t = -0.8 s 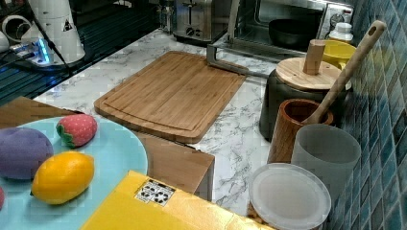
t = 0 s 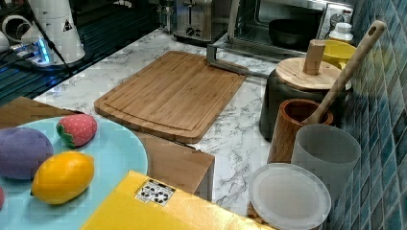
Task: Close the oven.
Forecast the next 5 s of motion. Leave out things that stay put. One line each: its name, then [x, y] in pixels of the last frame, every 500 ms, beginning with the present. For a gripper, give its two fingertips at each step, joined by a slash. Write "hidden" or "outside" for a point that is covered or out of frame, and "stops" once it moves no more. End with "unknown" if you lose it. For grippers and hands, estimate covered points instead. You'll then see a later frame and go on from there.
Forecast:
black robot gripper: outside outside [244, 31]/[240, 29] [250, 29]/[244, 27] [247, 42]/[240, 39] [245, 55]/[237, 51] [243, 68]/[233, 63] [244, 67]/[235, 63] stops

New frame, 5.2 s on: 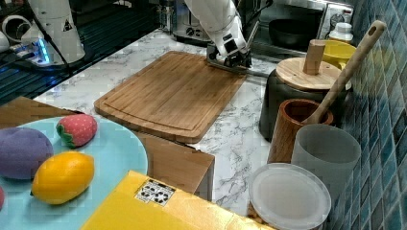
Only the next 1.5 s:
toaster oven door: [258, 57] [260, 50] [262, 42] [263, 36]
black robot gripper: [246, 65]/[238, 62] [250, 56]/[243, 52] [254, 46]/[248, 42] [257, 38]/[252, 34]

